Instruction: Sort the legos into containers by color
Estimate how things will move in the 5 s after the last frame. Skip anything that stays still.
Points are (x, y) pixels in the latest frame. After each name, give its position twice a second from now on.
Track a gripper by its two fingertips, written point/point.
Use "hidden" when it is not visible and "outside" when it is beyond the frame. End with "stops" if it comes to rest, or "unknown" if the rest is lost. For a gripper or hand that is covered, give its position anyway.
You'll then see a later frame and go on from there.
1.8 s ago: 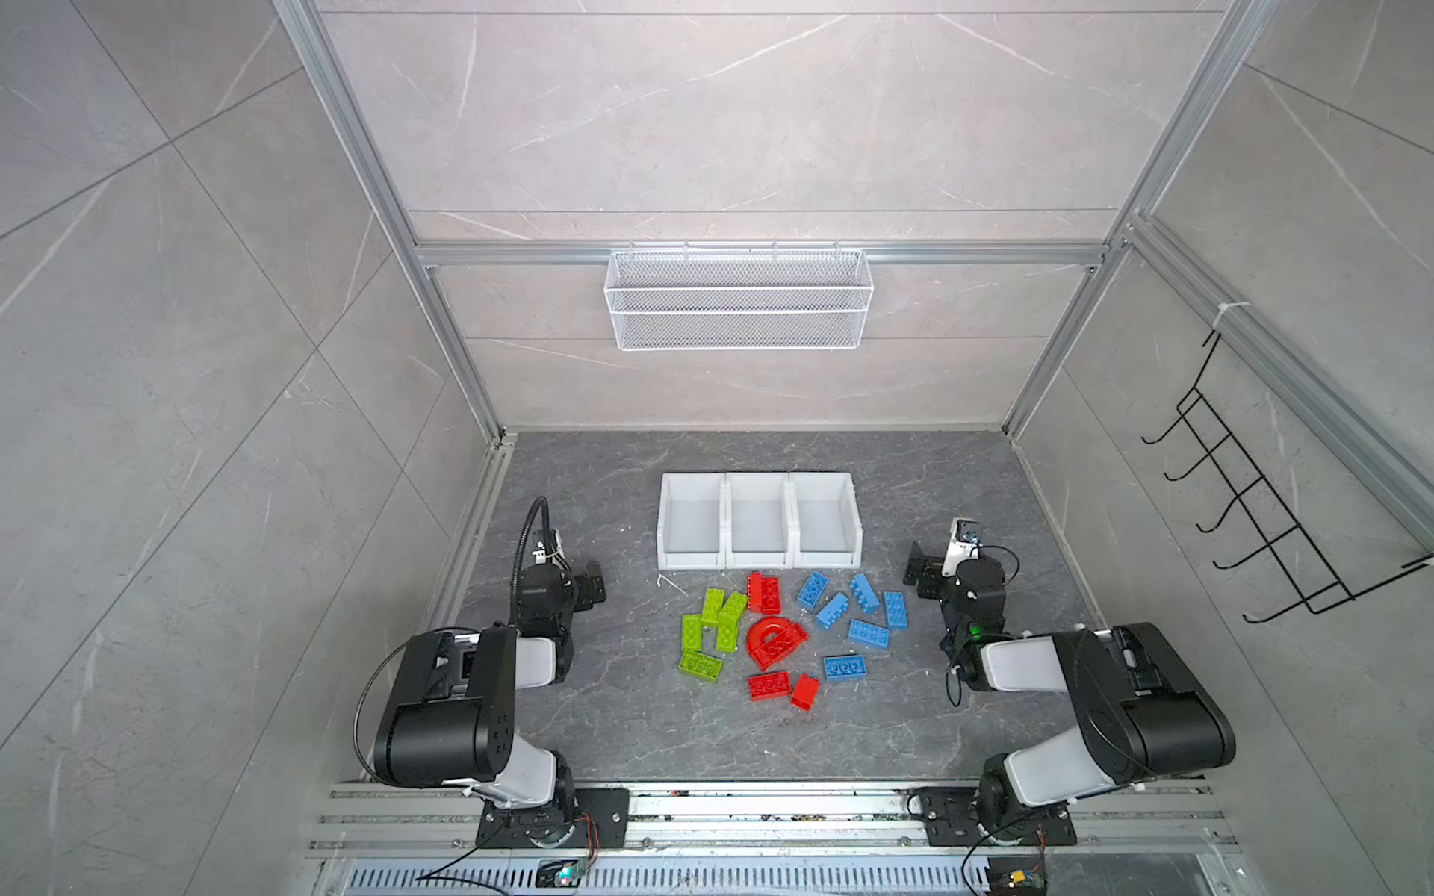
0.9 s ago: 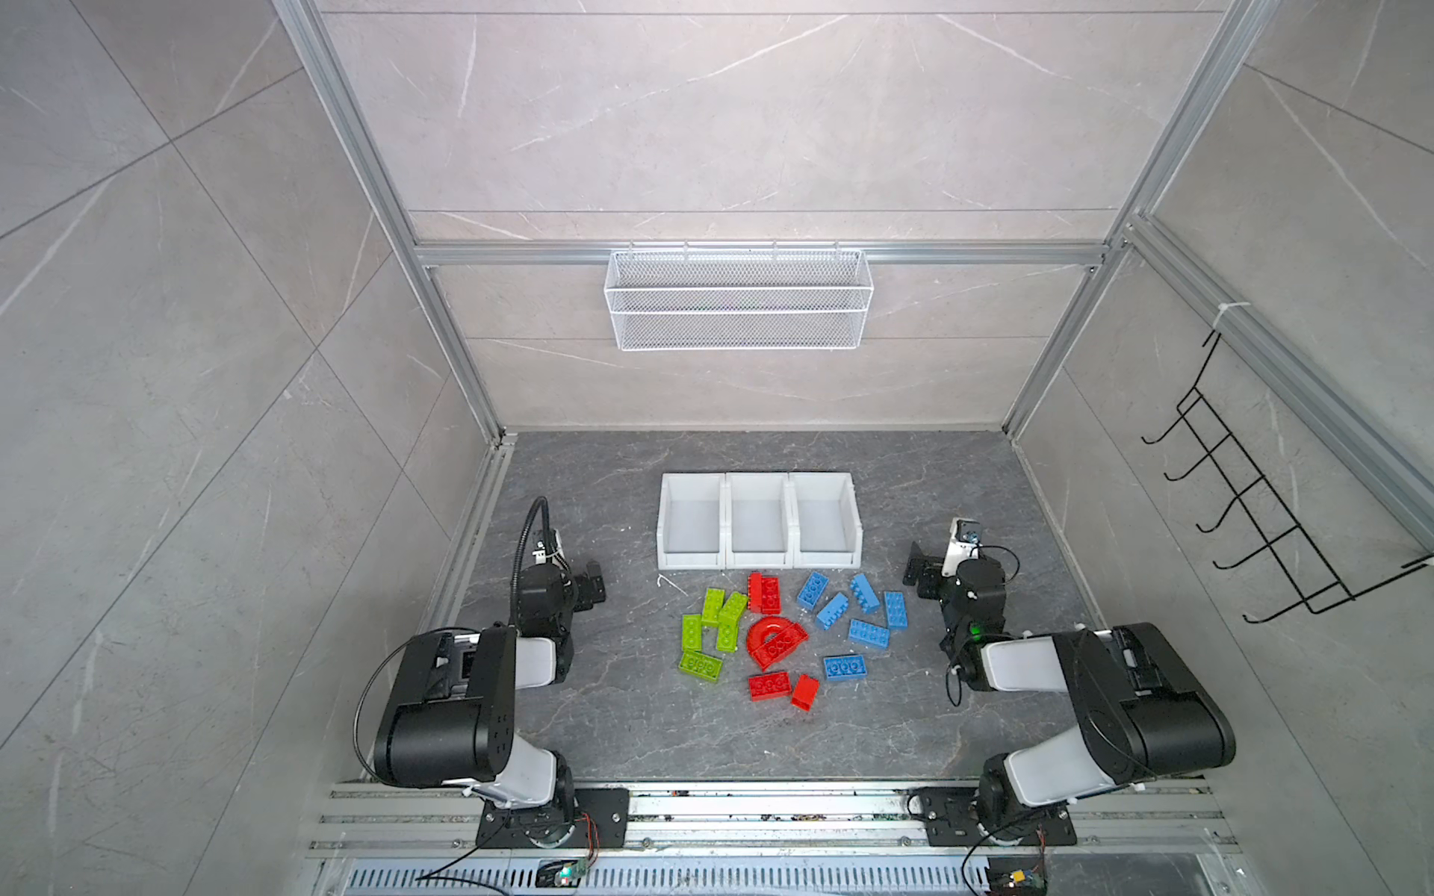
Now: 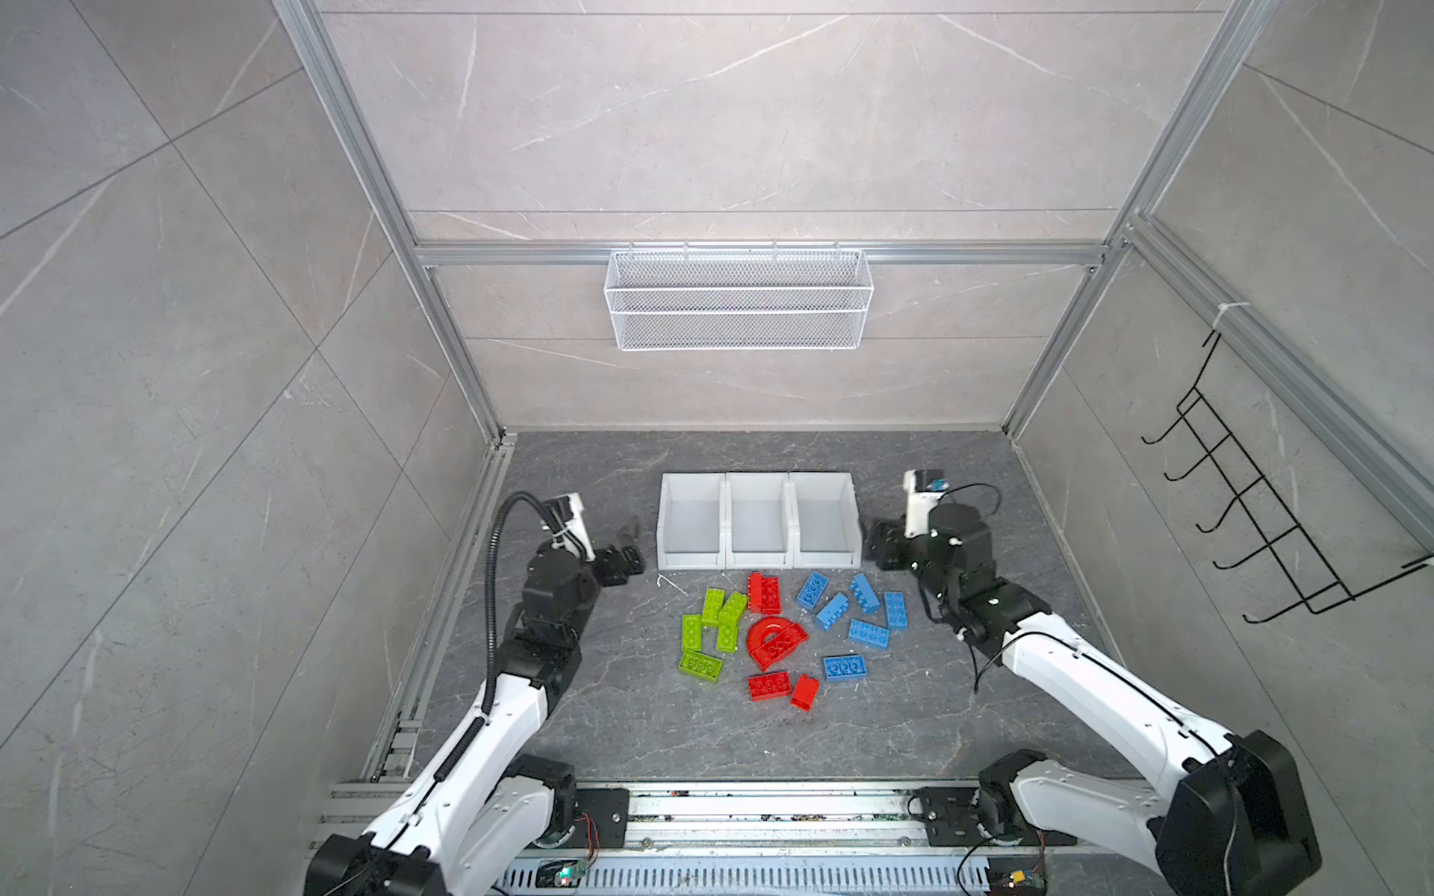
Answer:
blue lego brick: (865, 591) hidden (865, 591) (866, 592) (867, 594) (864, 582) (850, 547) (830, 538) (813, 534) stops
left gripper: (630, 524)/(639, 538) (660, 558)/(668, 571) (674, 572)/(682, 584) stops
right gripper: (867, 540)/(878, 526) (850, 578)/(871, 567) (845, 597)/(872, 589) (850, 596)/(876, 589) (852, 596)/(876, 589) (850, 585)/(873, 578) (837, 549)/(859, 542) (819, 538)/(842, 532) (808, 530)/(832, 526) (836, 551)/(863, 548) (868, 581)/(896, 577)

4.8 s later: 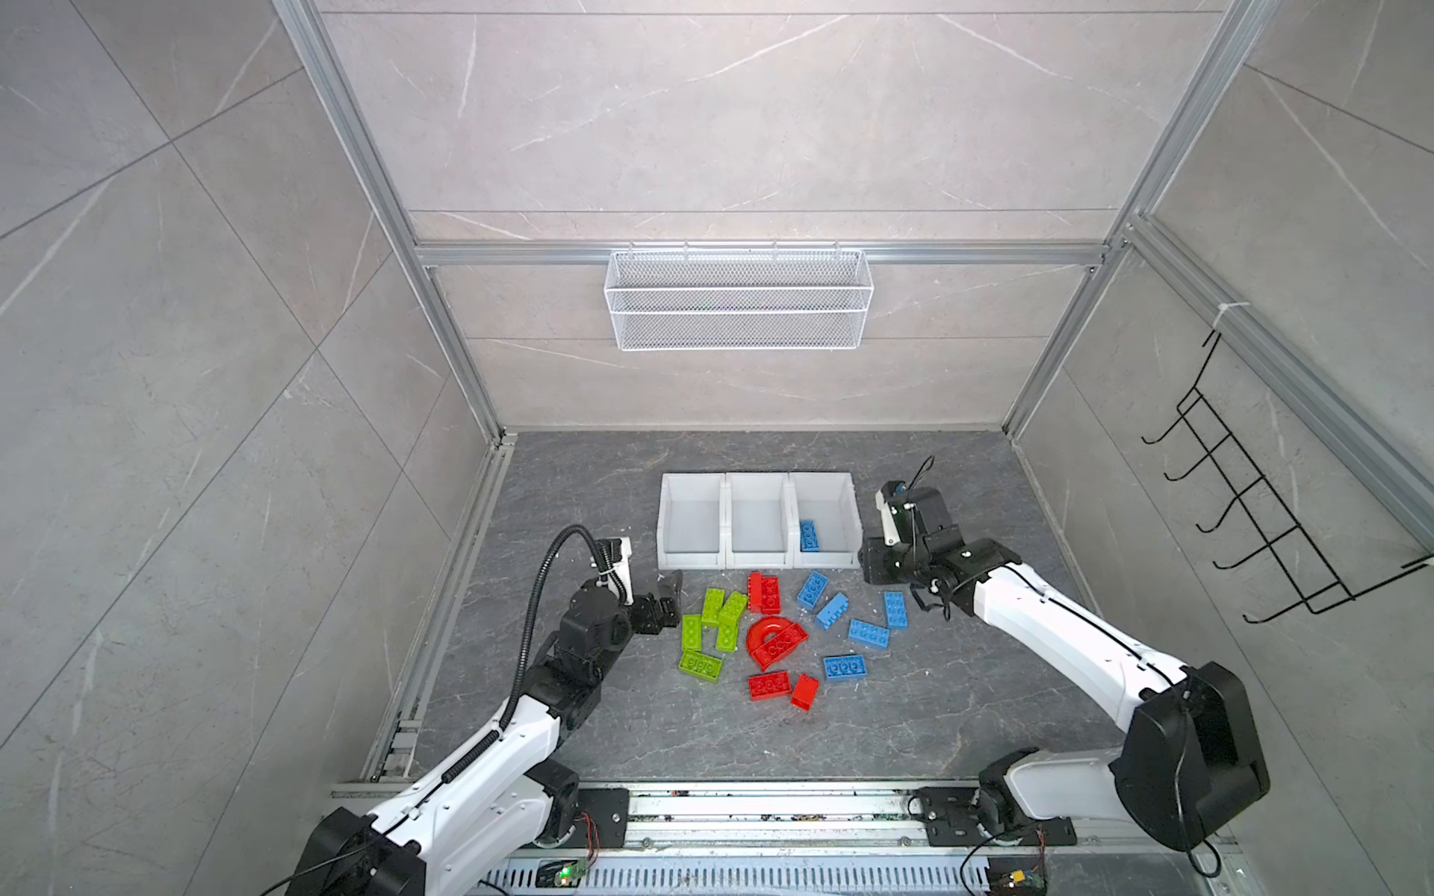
blue lego brick: (896, 609) (896, 609) (896, 609) (894, 609) (895, 605) (885, 587) (851, 551) (830, 526) stops
right gripper: (865, 573)/(892, 569) (873, 593)/(902, 590) (878, 605)/(907, 603) (878, 605)/(906, 603) (881, 601)/(906, 599) (873, 584)/(896, 581) (840, 548)/(863, 544) (818, 523)/(842, 521) (815, 530)/(841, 528) (813, 529)/(842, 526) (815, 548)/(843, 550)

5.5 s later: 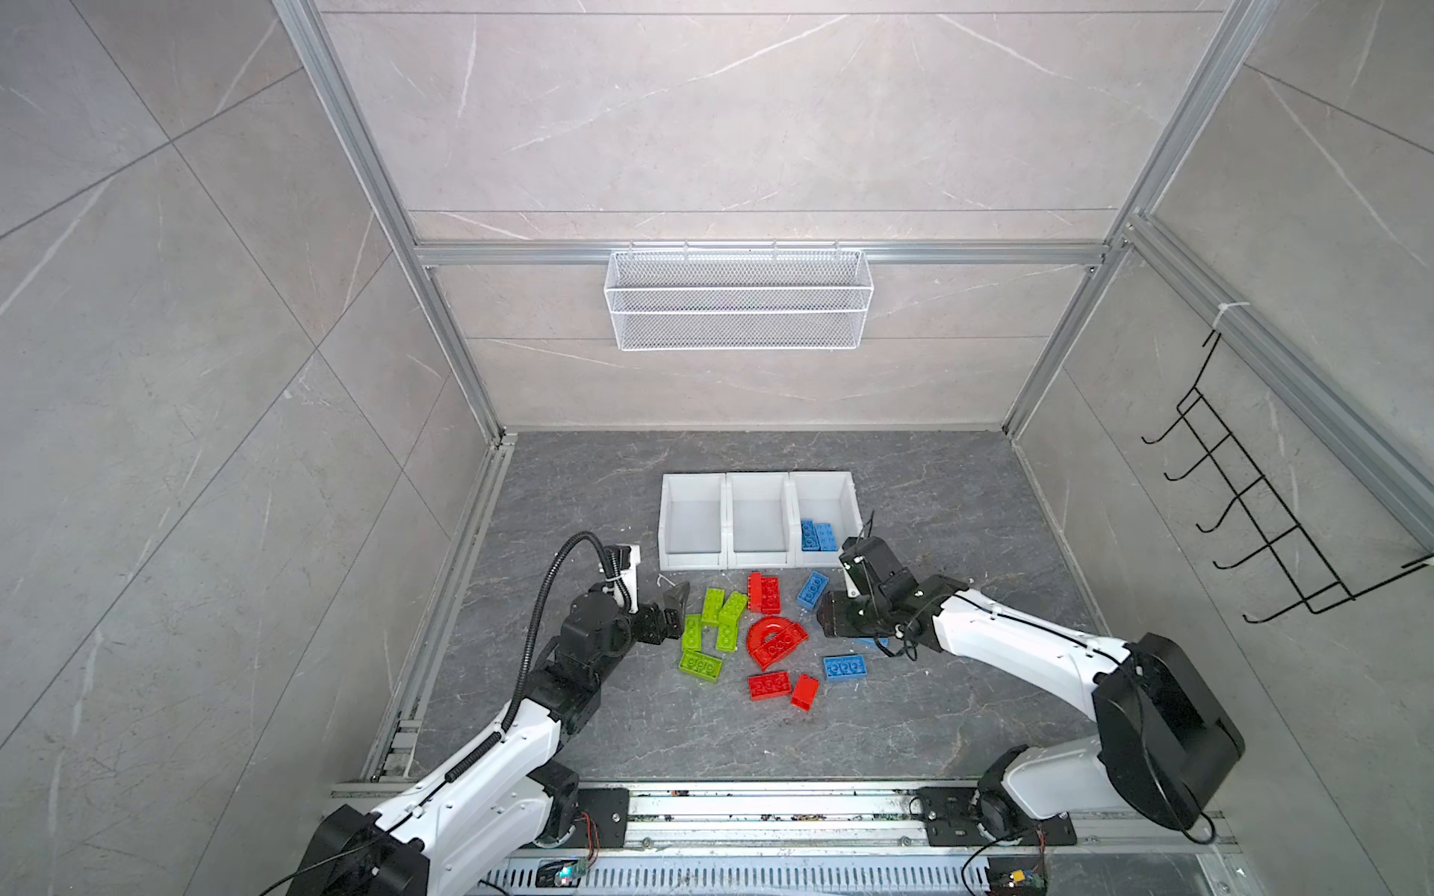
blue lego brick: hidden hidden hidden hidden (836, 602) (836, 598) (828, 547) (822, 521) stops
right gripper: (820, 614)/(845, 627) (816, 609)/(842, 620) (819, 607)/(842, 619) (823, 607)/(846, 615) (828, 604)/(850, 611) (834, 603)/(852, 609) (827, 553)/(845, 559) (820, 524)/(839, 530) (823, 535)/(843, 543) (831, 549)/(851, 559) (861, 650)/(869, 619)

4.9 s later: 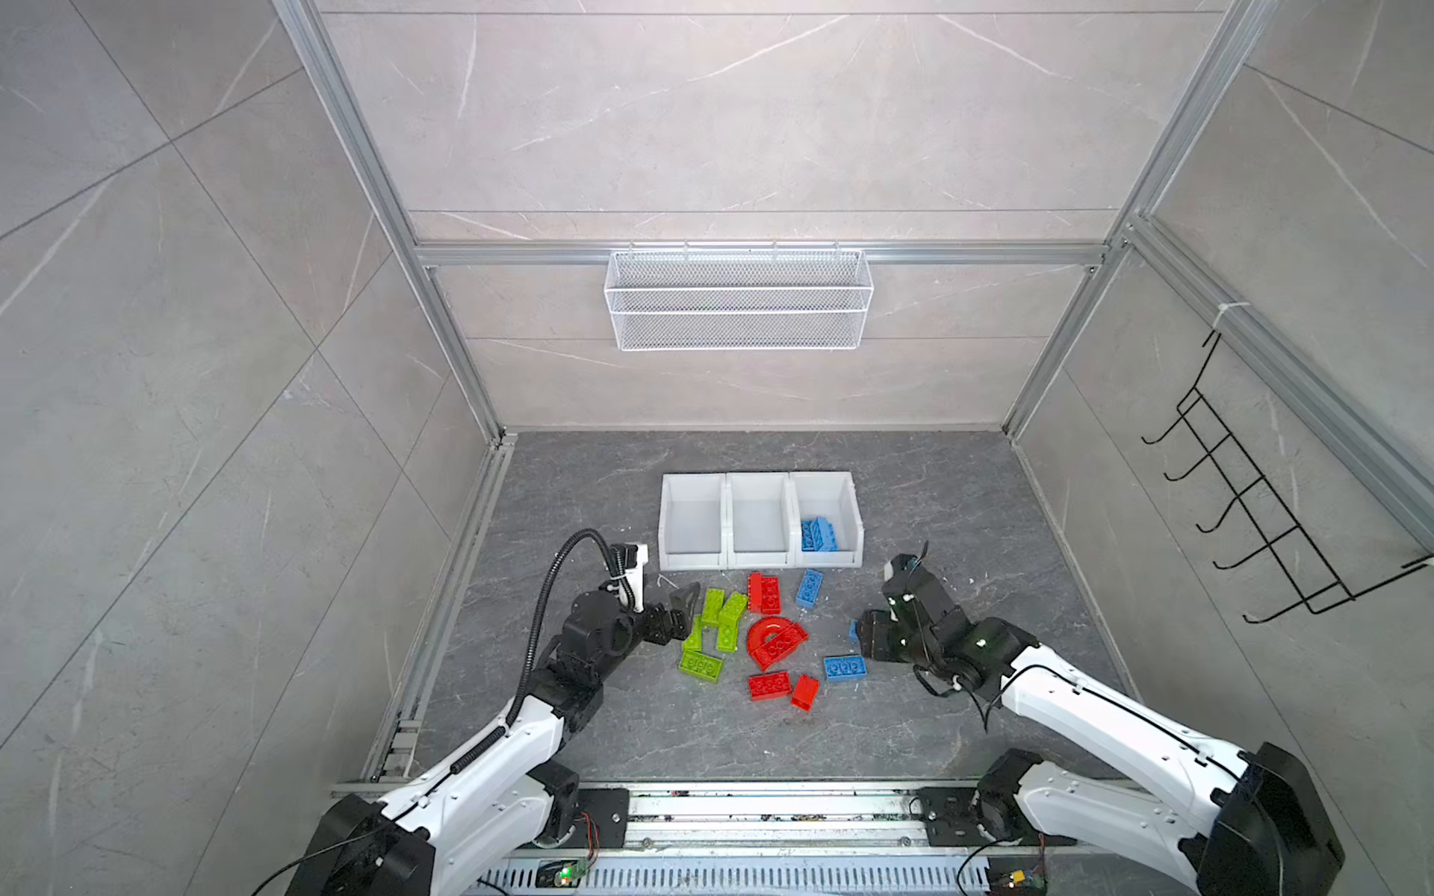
right gripper: (860, 647)/(867, 618) (856, 650)/(866, 616) (840, 641)/(853, 606) (829, 632)/(847, 602) (823, 624)/(840, 597) (826, 619)/(840, 592) (824, 557)/(831, 529) (813, 522)/(818, 493) (809, 522)/(813, 491) (810, 558)/(815, 525) (816, 617)/(822, 583)

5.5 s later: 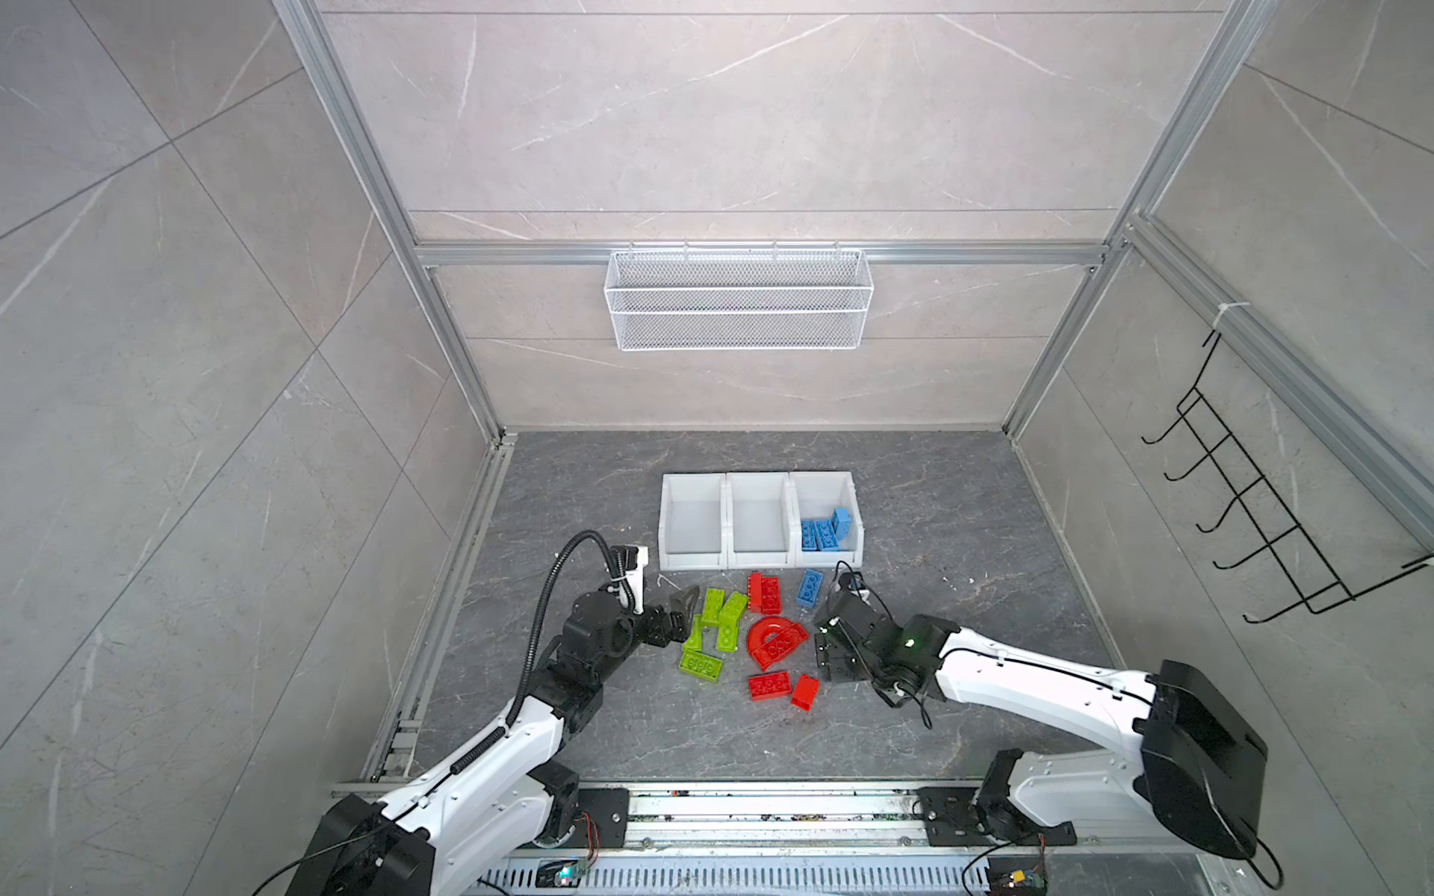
right gripper: (822, 676)/(829, 641) (819, 675)/(827, 642) (823, 678)/(829, 648) (822, 671)/(827, 646) (814, 632)/(818, 607) (815, 541)/(818, 517) (811, 517)/(814, 492) (803, 513)/(805, 488) (799, 517)/(801, 486) (801, 548)/(809, 520) (805, 585)/(820, 563)

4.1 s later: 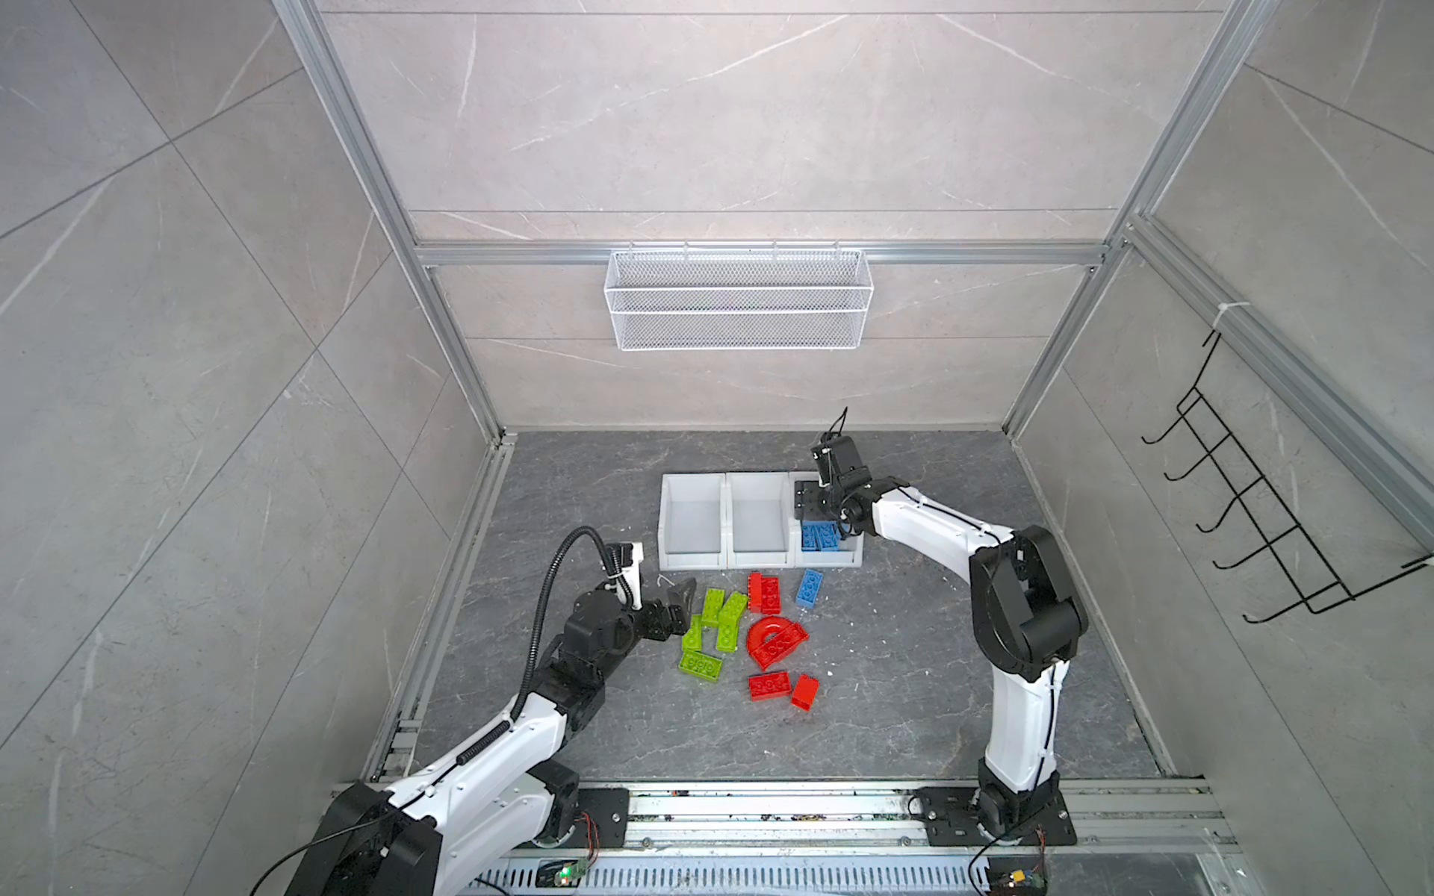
blue lego brick: (809, 587) (809, 587) (809, 587) hidden hidden hidden hidden hidden hidden (828, 517) (821, 517)
right gripper: (798, 517)/(800, 486) (802, 555)/(811, 529) (806, 593)/(822, 572) (791, 604)/(817, 588) (790, 597)/(817, 590) (796, 594)/(820, 592) (802, 594)/(824, 592) (810, 575)/(832, 574) (818, 536)/(840, 536) (813, 514)/(838, 514) (809, 517)/(836, 518)

